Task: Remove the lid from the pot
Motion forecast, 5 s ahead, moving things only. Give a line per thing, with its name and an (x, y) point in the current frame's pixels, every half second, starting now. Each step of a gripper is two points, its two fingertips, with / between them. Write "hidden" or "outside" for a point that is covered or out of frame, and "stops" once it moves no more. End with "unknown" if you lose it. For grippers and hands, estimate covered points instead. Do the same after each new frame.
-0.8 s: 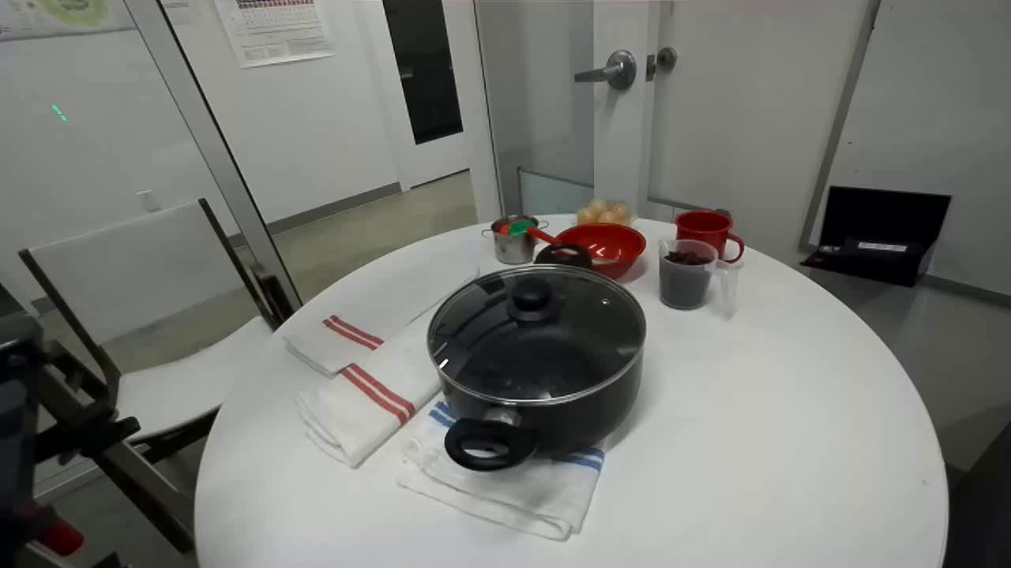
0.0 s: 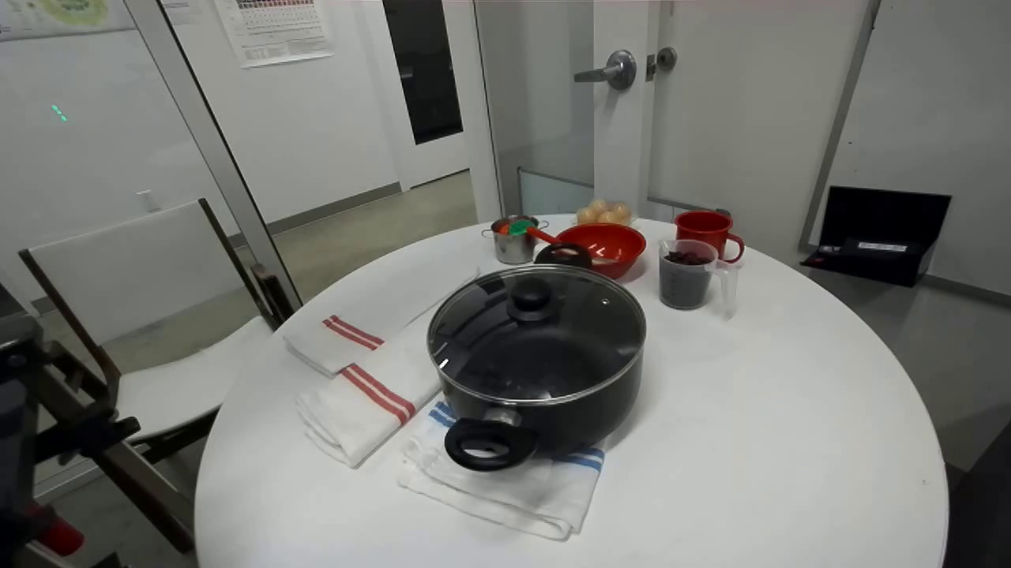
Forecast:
gripper: outside outside (362, 64)/(333, 73) (465, 157)/(430, 151) (524, 218)/(487, 202) (531, 259)/(499, 234) (537, 292)/(506, 262) (544, 302)/(513, 271) (543, 307)/(512, 276) (536, 310)/(515, 287) (534, 309)/(518, 291)

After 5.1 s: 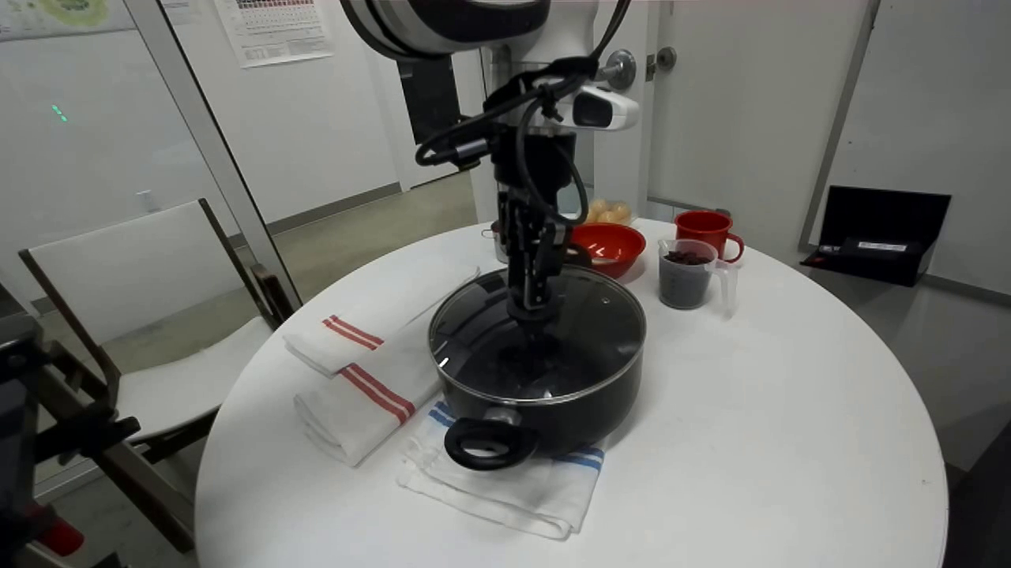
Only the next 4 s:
glass lid with black knob: (536, 333) (519, 287) (489, 245) (438, 223) (424, 236) (425, 257) (442, 285) (447, 298) (449, 300)
gripper: (534, 308)/(518, 291) (527, 275)/(511, 260) (491, 210)/(473, 203) (438, 195)/(419, 193) (415, 207)/(395, 206) (431, 235)/(411, 234) (448, 265)/(428, 263) (453, 281)/(434, 277) (456, 277)/(432, 273)

